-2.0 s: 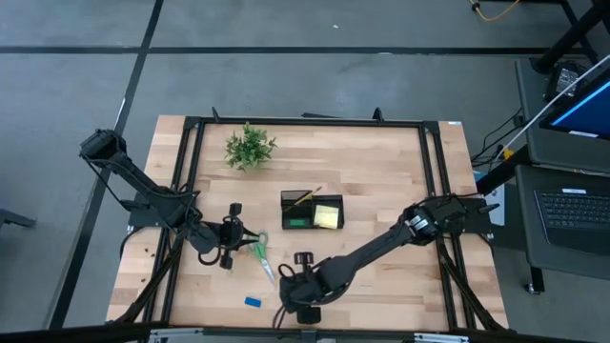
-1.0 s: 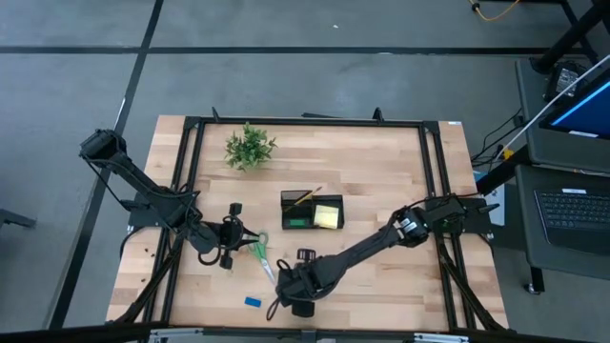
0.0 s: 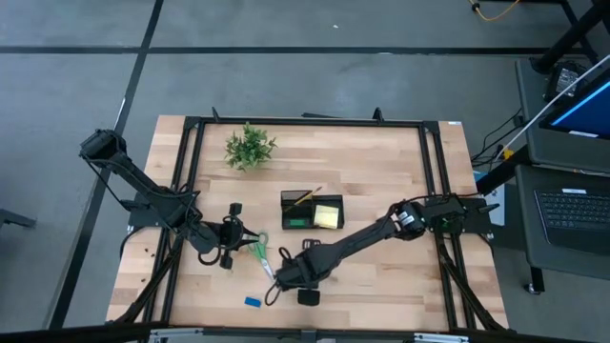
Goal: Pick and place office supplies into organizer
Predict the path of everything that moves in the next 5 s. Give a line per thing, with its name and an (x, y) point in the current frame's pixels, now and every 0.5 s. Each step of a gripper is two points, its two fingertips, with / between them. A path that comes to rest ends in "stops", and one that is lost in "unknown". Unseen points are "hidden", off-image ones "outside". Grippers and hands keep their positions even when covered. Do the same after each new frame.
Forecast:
yellow pencil: (316, 274) (316, 274) (316, 274) (316, 274) (313, 270) (312, 268) (311, 267) (308, 265) (307, 262) (306, 259) (305, 254)
robot's right gripper: (307, 277)/(308, 267) (305, 278)/(306, 268) (305, 277)/(306, 269) (306, 274)/(307, 271) (306, 272)/(306, 269) (306, 271)/(306, 269) (306, 271)/(306, 269) (296, 271)/(296, 270) (296, 268)/(296, 266) (290, 269)/(290, 266) (294, 263)/(294, 253)

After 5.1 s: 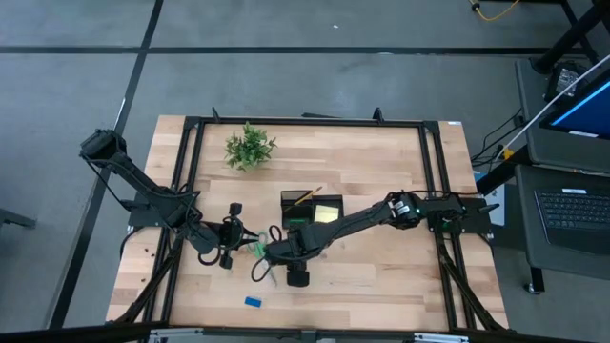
yellow pencil: (305, 253) (305, 253) (305, 253) (305, 253) (305, 252) (305, 251) hidden hidden (304, 224) (305, 214) (303, 203)
robot's left gripper: (259, 237)/(258, 240) (258, 237)/(258, 240) (258, 237)/(258, 240) (258, 237)/(258, 240) (258, 237)/(258, 240) (258, 238)/(257, 241) (251, 242)/(251, 244) stops
robot's right gripper: (293, 263)/(293, 253) (290, 263)/(290, 252) (293, 262)/(293, 252) (293, 261)/(294, 252) (294, 255)/(294, 255) (294, 254)/(294, 253) (299, 237)/(299, 236) (299, 230)/(299, 229) (305, 231)/(306, 230) (301, 216)/(302, 215) (298, 198)/(298, 197)

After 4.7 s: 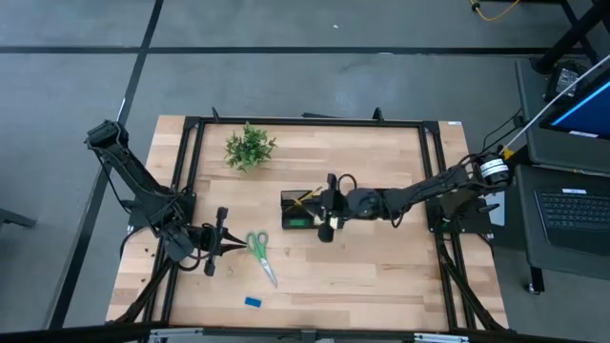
yellow pencil: (306, 208) (300, 199) (297, 200) (294, 201) stops
robot's left gripper: (247, 244)/(246, 246) (247, 243)/(247, 244) (247, 243)/(247, 244) (247, 243)/(247, 244) (248, 242)/(247, 245) (248, 243)/(248, 245) (256, 230)/(256, 230) (268, 222)/(268, 227) (262, 235)/(261, 241) (251, 232)/(250, 238) (250, 233)/(249, 238)
robot's right gripper: (299, 204)/(300, 203) (297, 196)/(297, 195) (292, 194)/(293, 193) (292, 198)/(293, 195) (289, 203)/(292, 192) (291, 206)/(292, 204) (293, 203)/(293, 202) (304, 201)/(304, 200) (312, 205)/(312, 204) (314, 213)/(314, 212) (314, 213)/(314, 212)

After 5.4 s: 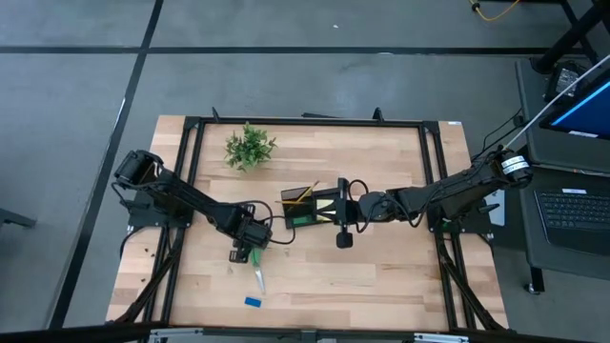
green-handled scissors: (255, 260) (253, 261) (255, 251) (255, 250) stops
robot's left gripper: (249, 235)/(248, 240) (250, 235)/(249, 236) (253, 225)/(253, 225) (257, 225)/(257, 225) (264, 227)/(263, 231) (244, 226)/(246, 231) (250, 227)/(253, 231) (247, 225)/(250, 229) stops

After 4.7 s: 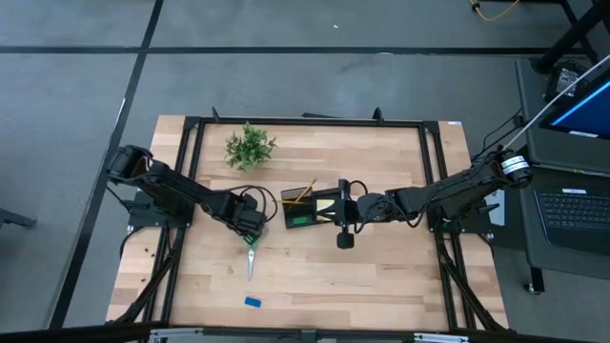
green-handled scissors: (252, 247) (252, 247) (253, 247) (252, 244) (250, 239) (251, 230) (258, 207) (265, 199) (284, 195) (298, 186) (291, 185)
robot's left gripper: (241, 223)/(244, 226) (248, 223)/(251, 227) (249, 223)/(252, 226) (248, 223)/(251, 227) (252, 221)/(253, 222) (264, 208)/(264, 209) (258, 184)/(258, 185) (260, 177)/(261, 178) (286, 176)/(286, 177) (303, 167)/(303, 168) (282, 168)/(282, 169)

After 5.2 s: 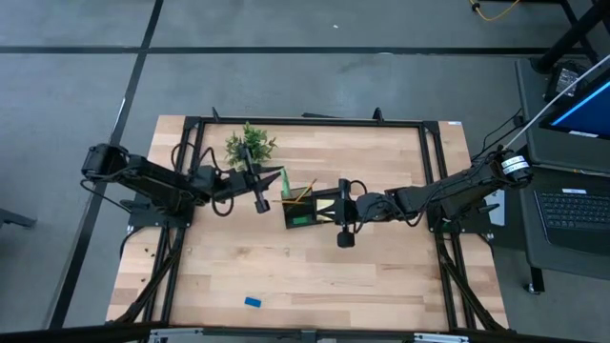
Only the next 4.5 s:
green-handled scissors: (286, 185) (297, 185) (306, 188) stops
robot's left gripper: (285, 169)/(285, 170) (294, 165)/(295, 166) (307, 172)/(307, 173) (307, 176)/(308, 179) (311, 170)/(313, 176) (309, 174)/(310, 181) (298, 170)/(300, 179) (278, 190)/(278, 200) (267, 209)/(266, 218) (270, 232)/(268, 241)

